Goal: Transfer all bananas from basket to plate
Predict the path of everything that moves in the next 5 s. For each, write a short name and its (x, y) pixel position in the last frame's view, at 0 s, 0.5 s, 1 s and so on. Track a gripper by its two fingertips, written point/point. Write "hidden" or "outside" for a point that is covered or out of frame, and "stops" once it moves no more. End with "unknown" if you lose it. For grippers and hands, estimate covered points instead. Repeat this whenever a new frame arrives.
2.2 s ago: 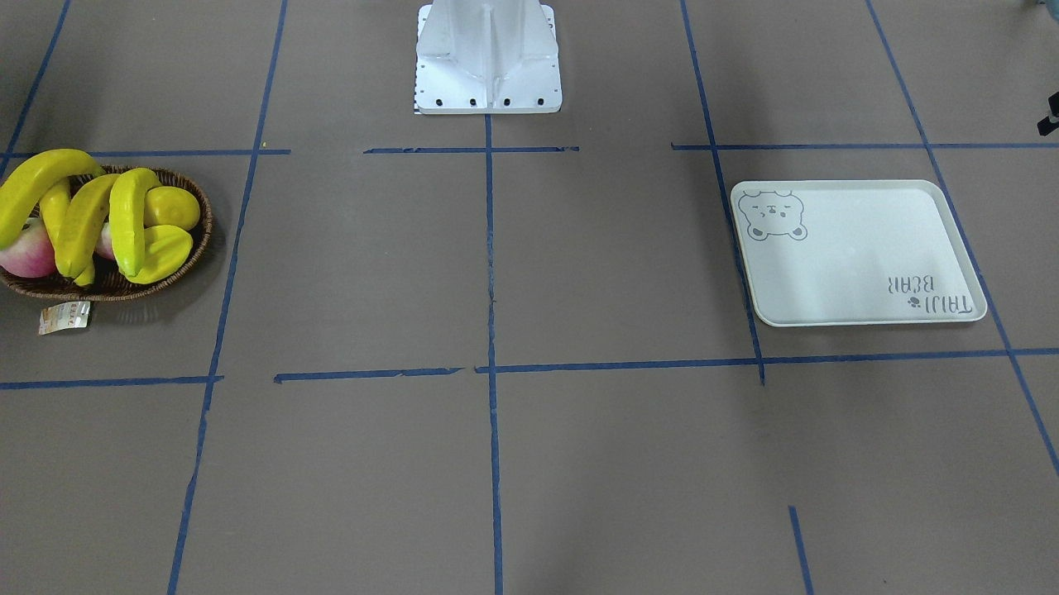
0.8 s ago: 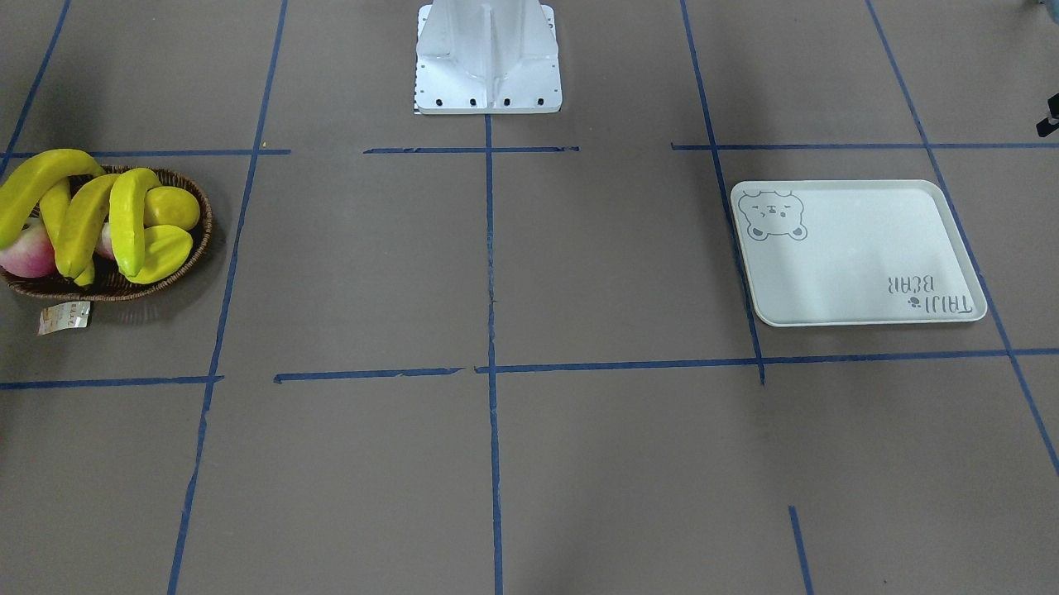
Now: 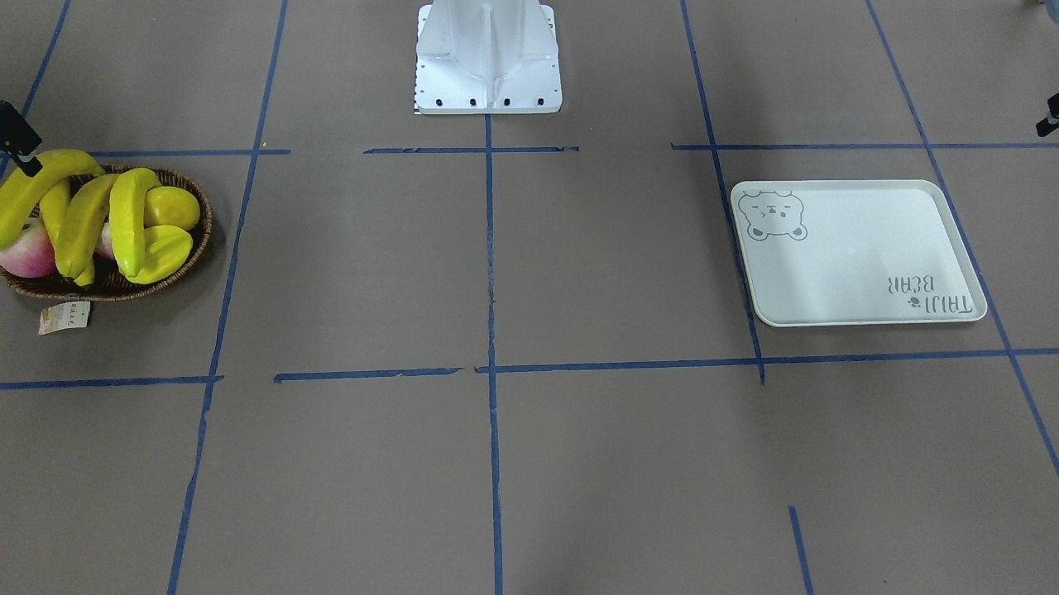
yellow banana: (31, 185) (31, 185) (31, 185) (31, 186) (31, 187) (45, 174) (59, 161) (144, 173) (237, 187) (306, 187) (375, 188)
robot's left gripper: outside/(1041, 132) outside/(1041, 132) outside/(1041, 132) outside/(1041, 132) outside/(1041, 132) outside/(1041, 132) outside/(1041, 133) outside/(1049, 161) outside/(1031, 179) (958, 229)/(900, 209) (776, 219)/(724, 204)
robot's right gripper: (34, 171)/outside (69, 176)/(7, 158) (78, 173)/(18, 156) (74, 174)/(18, 158) (72, 175)/(30, 164) (67, 172)/(40, 165) (90, 148)/(64, 144) (161, 150)/(136, 150) (267, 168)/(243, 173) (367, 170)/(344, 175) (422, 167)/(400, 174)

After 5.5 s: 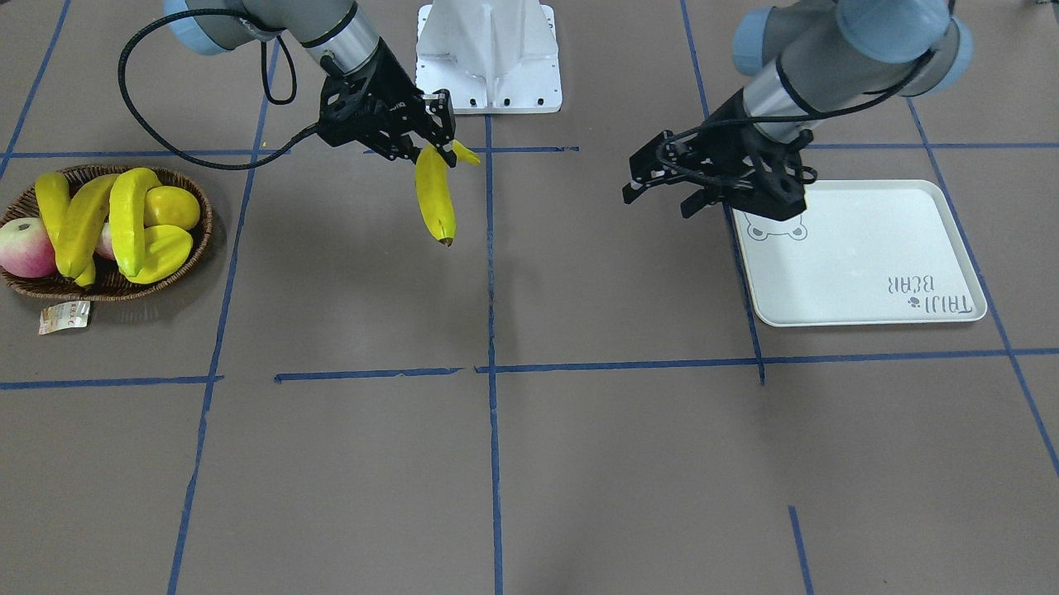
yellow banana: (437, 188) (472, 192) (507, 195) (530, 192) (538, 186) (540, 183) (541, 181) (575, 191) (615, 203) (672, 212) (763, 214)
robot's left gripper: (664, 212)/(610, 198) (619, 202)/(563, 189) (585, 198)/(530, 186) (564, 203)/(513, 194) (554, 205)/(514, 199) (543, 205)/(522, 201) (543, 200)/(522, 196) (550, 204)/(529, 201) (604, 231)/(584, 232) (682, 240)/(662, 245) (779, 237)/(762, 246)
robot's right gripper: (458, 166)/(436, 173) (494, 180)/(473, 189) (522, 177)/(500, 186) (543, 165)/(520, 173) (547, 156)/(524, 165) (548, 155)/(525, 165) (551, 153)/(519, 166) (560, 134)/(505, 158) (524, 117)/(469, 139) (469, 117)/(409, 128) (406, 141)/(343, 146)

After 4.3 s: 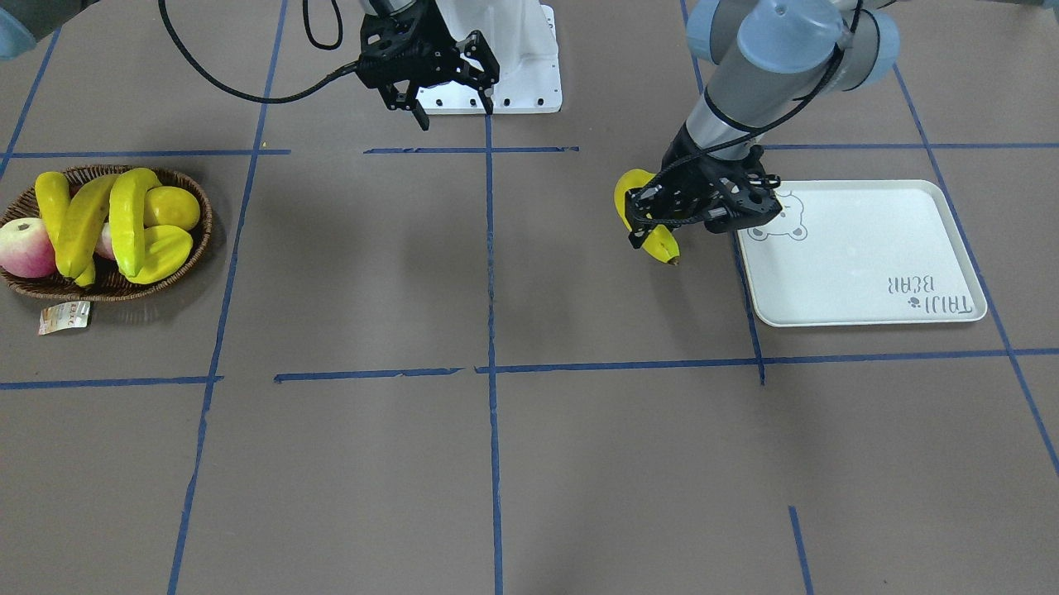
yellow banana: (642, 212) (734, 212) (820, 221) (906, 232) (936, 234) (935, 231) (935, 229) (935, 237) (935, 245) stops
robot's left gripper: (650, 241)/(630, 244) (747, 239)/(729, 248) (857, 232)/(839, 241) (945, 249)/(926, 256) (957, 265)/(943, 274) (954, 253)/(942, 263) (954, 251)/(942, 261) (958, 255)/(939, 270) (963, 246)/(926, 265) (950, 242)/(908, 254) (948, 242)/(906, 254)
robot's right gripper: (489, 112)/(431, 127) (429, 132)/(367, 137) (351, 158)/(285, 166) (242, 175)/(172, 189) (189, 180)/(116, 196) (185, 176)/(112, 193) (183, 170)/(109, 187) (183, 170)/(109, 186) (176, 169)/(102, 184) (151, 168)/(80, 182) (162, 173)/(93, 182)

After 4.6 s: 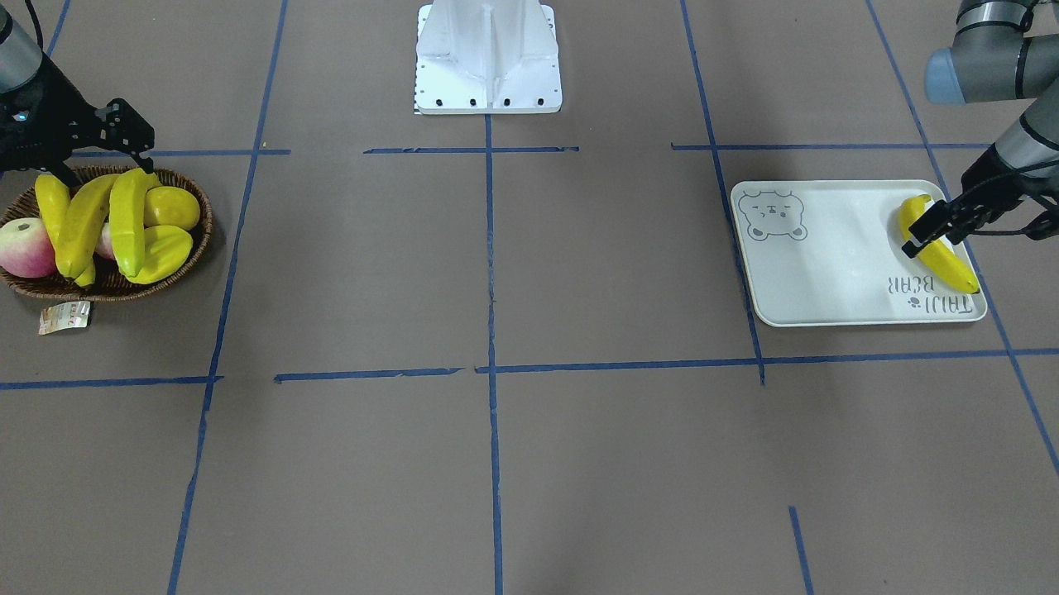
yellow banana: (129, 217) (129, 217) (129, 217) (129, 217) (130, 216) (135, 213) (146, 209) (184, 205) (254, 195) (313, 186) (364, 178)
robot's left gripper: (949, 242)/(907, 254) (948, 242)/(906, 254) (949, 242)/(908, 254) (949, 242)/(908, 254) (950, 242)/(908, 254) (950, 242)/(908, 254) (947, 241)/(905, 253) (929, 234)/(887, 241) (896, 224)/(852, 220) (807, 227)/(764, 215) (689, 205)/(648, 192)
robot's right gripper: (149, 169)/(79, 182) (165, 173)/(96, 182) (170, 179)/(106, 186) (168, 185)/(110, 192) (163, 190)/(116, 195) (154, 193)/(128, 196) (162, 186)/(136, 190) (213, 183)/(188, 186) (275, 172)/(253, 177) (337, 171)/(319, 178) (393, 161)/(376, 169)

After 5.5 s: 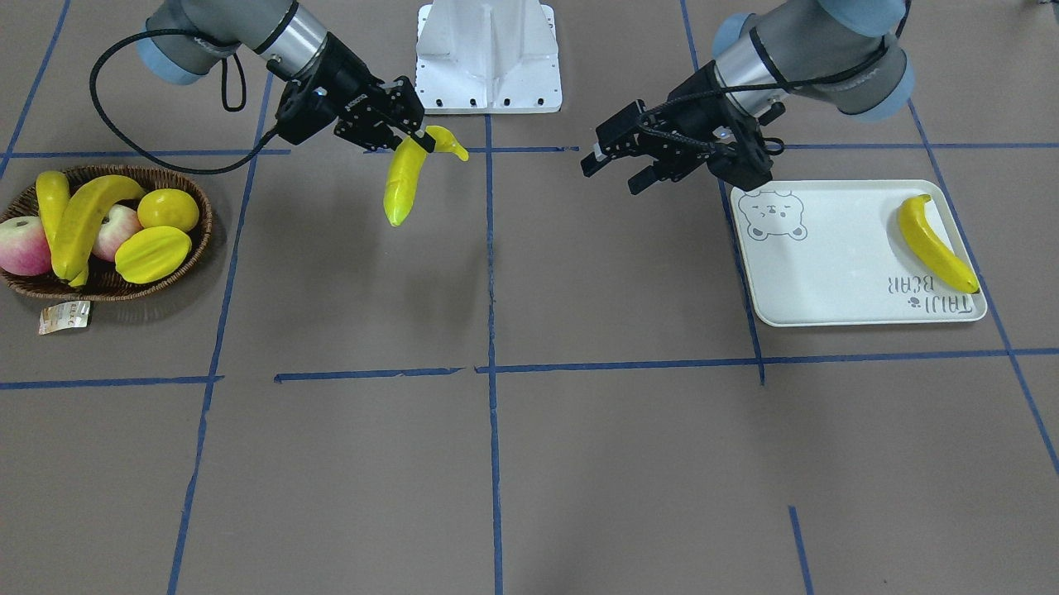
yellow banana: (410, 170) (444, 164) (478, 157) (487, 155) (489, 155) (490, 155) (491, 156) (492, 157) (494, 158) (513, 164) (562, 180)
robot's left gripper: (616, 188)/(572, 171) (543, 179)/(497, 160) (513, 185)/(465, 167) (504, 189)/(463, 175) (497, 188)/(463, 176) (492, 187)/(464, 177) (489, 186)/(466, 178) (487, 186)/(468, 179) (489, 187)/(470, 181) (507, 201)/(489, 196) (558, 235)/(539, 236)
robot's right gripper: (441, 149)/(424, 158) (489, 138)/(472, 148) (509, 129)/(492, 140) (512, 127)/(495, 138) (512, 127)/(495, 138) (512, 128)/(495, 138) (512, 128)/(495, 138) (512, 128)/(495, 138) (518, 119)/(483, 141) (515, 114)/(472, 141) (493, 112)/(445, 132)

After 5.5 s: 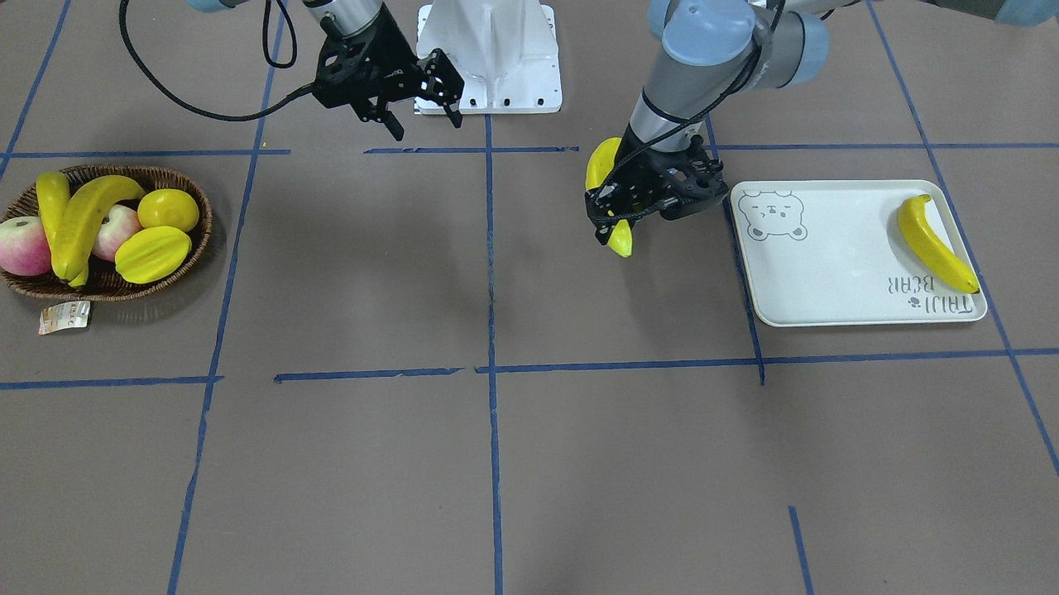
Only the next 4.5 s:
yellow banana: (607, 195) (686, 196) (765, 196) (831, 211) (884, 239) (904, 251) (907, 257) stops
robot's left gripper: (631, 230)/(611, 237) (722, 220)/(704, 232) (835, 233)/(821, 248) (906, 245)/(896, 261) (923, 270)/(918, 286) (939, 282)/(935, 297) (947, 279)/(943, 296) (943, 262)/(935, 299) (901, 244)/(887, 276) (819, 196)/(785, 216)
robot's right gripper: (450, 128)/(395, 139) (390, 153)/(330, 161) (317, 171)/(253, 181) (240, 180)/(173, 193) (222, 180)/(153, 194) (222, 177)/(153, 191) (222, 176)/(153, 190) (221, 173)/(152, 188) (218, 174)/(148, 188) (198, 185)/(127, 195)

